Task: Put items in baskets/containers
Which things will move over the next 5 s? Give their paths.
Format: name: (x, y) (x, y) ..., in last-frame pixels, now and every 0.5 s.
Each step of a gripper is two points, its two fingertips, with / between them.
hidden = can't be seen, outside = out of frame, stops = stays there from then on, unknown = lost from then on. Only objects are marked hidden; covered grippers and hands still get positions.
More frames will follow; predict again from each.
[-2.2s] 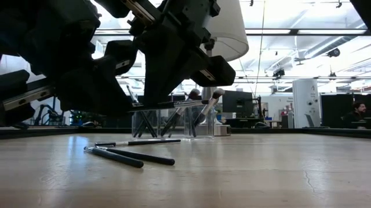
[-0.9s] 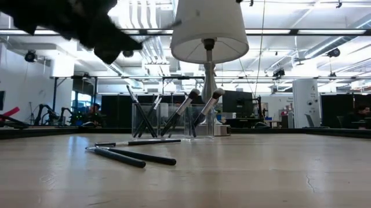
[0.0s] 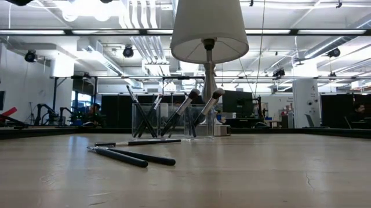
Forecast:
small thin makeup brush: hidden hidden hidden hidden hidden hidden hidden (172, 54) (170, 73) (168, 96) (168, 105)
robot's left gripper: outside outside outside outside outside outside (127, 14)/(125, 1) (100, 50)/(100, 41) (85, 71)/(82, 63) (78, 75)/(74, 65) (81, 72)/(77, 63)
robot's right gripper: outside outside outside outside outside outside outside (167, 24)/(168, 25) (171, 69)/(172, 70) (165, 80)/(167, 81) (157, 86)/(168, 89)

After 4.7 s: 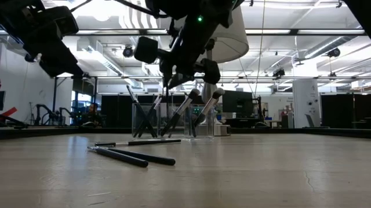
small thin makeup brush: (168, 102) (168, 107) (168, 111) (168, 114) stops
slim black brush with long dark bristles: (138, 143) (138, 143) (138, 143) (139, 143) (141, 143) (146, 143) (146, 144) (148, 144) (152, 144) (156, 144) (150, 114)
robot's left gripper: (80, 73)/(75, 63) (84, 77)/(79, 68) (94, 99)/(89, 89) (103, 121)/(98, 118) (110, 129)/(107, 130) (106, 143)/(106, 144) (95, 153)/(93, 155) (100, 150)/(98, 151) (107, 145)/(105, 146) (120, 132)/(119, 133) (113, 70)/(113, 69)
robot's right gripper: (164, 86)/(168, 87) (143, 61)/(157, 67) (161, 74)/(177, 81) (166, 91)/(175, 91) (167, 110)/(170, 109) (163, 118)/(163, 115) (186, 133)/(186, 132) (162, 144)/(163, 141) (178, 155)/(177, 154) (185, 155)/(185, 155) (171, 120)/(171, 120)

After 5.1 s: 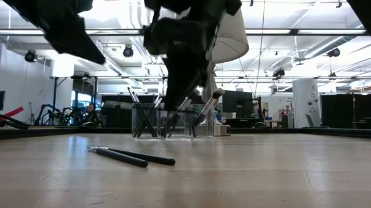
slim black brush with long dark bristles: (148, 108) (146, 38) (135, 8) (132, 7) (132, 5) (134, 6) (135, 6) (135, 9) (139, 14) (144, 76) (147, 135)
robot's left gripper: (105, 62)/(105, 61) (98, 28)/(99, 23) (113, 12)/(116, 4) (123, 13)/(126, 5) (129, 17)/(131, 9) (132, 21)/(134, 12) (135, 18)/(136, 11) (135, 16)/(136, 15) (136, 15)/(136, 15) (137, 27)/(137, 27) (126, 50)/(126, 50)
robot's right gripper: (169, 111)/(169, 111) (157, 48)/(157, 48) (139, 19)/(139, 20) (135, 17)/(135, 17) (135, 20)/(135, 20) (135, 21)/(135, 22) (135, 22)/(135, 22) (136, 24)/(137, 25) (136, 25)/(136, 25) (153, 34)/(161, 39) (176, 50)/(183, 52)

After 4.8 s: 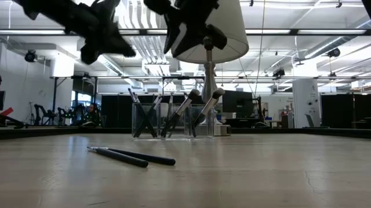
slim black brush with long dark bristles: (147, 135) (147, 135) (147, 135) (147, 135) (147, 135) (147, 135) (147, 135) (146, 135) (135, 135) (120, 136) (118, 136)
robot's left gripper: (135, 52)/(135, 52) (130, 78)/(131, 78) (143, 95)/(144, 95) (153, 107)/(153, 107) (161, 125)/(161, 125) (151, 133)/(151, 133) (151, 118)/(151, 118) (150, 130)/(150, 130) (143, 135)/(143, 135) (110, 131)/(110, 131) (105, 111)/(105, 111)
robot's right gripper: (165, 54)/(172, 57) (200, 46)/(208, 49) (237, 66)/(240, 66) (257, 64)/(260, 64) (258, 68)/(261, 69) (257, 70)/(260, 70) (257, 70)/(259, 70) (256, 70)/(259, 70) (256, 70)/(259, 70) (254, 69)/(257, 69) (246, 68)/(248, 68)

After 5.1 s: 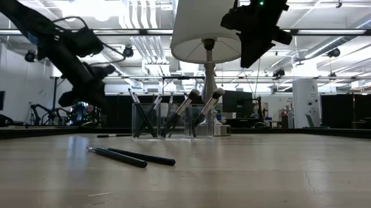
slim black brush with long dark bristles: (118, 136) (119, 136) (106, 137) (86, 139) (66, 141) (66, 141) (66, 141) (66, 141) (71, 141) (73, 142) (76, 143)
robot's left gripper: (108, 110)/(108, 110) (113, 132)/(113, 132) (96, 138)/(96, 138) (55, 141)/(55, 141) (71, 119)/(71, 119) (66, 129)/(66, 129) (77, 129)/(77, 129) (73, 133)/(73, 133) (84, 133)/(84, 133) (86, 129)/(86, 129) (82, 128)/(82, 128)
robot's right gripper: (244, 68)/(246, 68) (243, 68)/(246, 68) (243, 68)/(246, 69) (241, 68)/(244, 68) (219, 64)/(221, 65) (197, 65)/(203, 69) (179, 78)/(187, 81) (177, 91)/(185, 93) (182, 93)/(188, 94) (186, 91)/(191, 92) (185, 92)/(191, 93)

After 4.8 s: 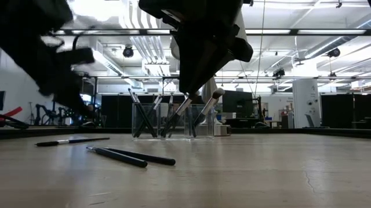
slim black brush with long dark bristles: (73, 142) (79, 144) (86, 147) (86, 147) (86, 147) (87, 147) (97, 147) (97, 137) (98, 130) (108, 143) (107, 144)
robot's left gripper: (93, 114)/(93, 114) (89, 137)/(89, 137) (117, 106)/(117, 106) (57, 105)/(57, 105) (48, 107)/(48, 107) (48, 104)/(48, 104) (49, 104)/(49, 104) (49, 104)/(49, 104) (56, 83)/(56, 83) (59, 79)/(59, 79) (65, 105)/(65, 105)
robot's right gripper: (185, 91)/(191, 92) (185, 92)/(191, 93) (174, 92)/(178, 93) (121, 89)/(120, 89) (85, 119)/(85, 117) (82, 152)/(83, 148) (100, 163)/(101, 162) (97, 148)/(97, 148) (94, 114)/(95, 114) (118, 131)/(118, 131) (128, 142)/(129, 142)

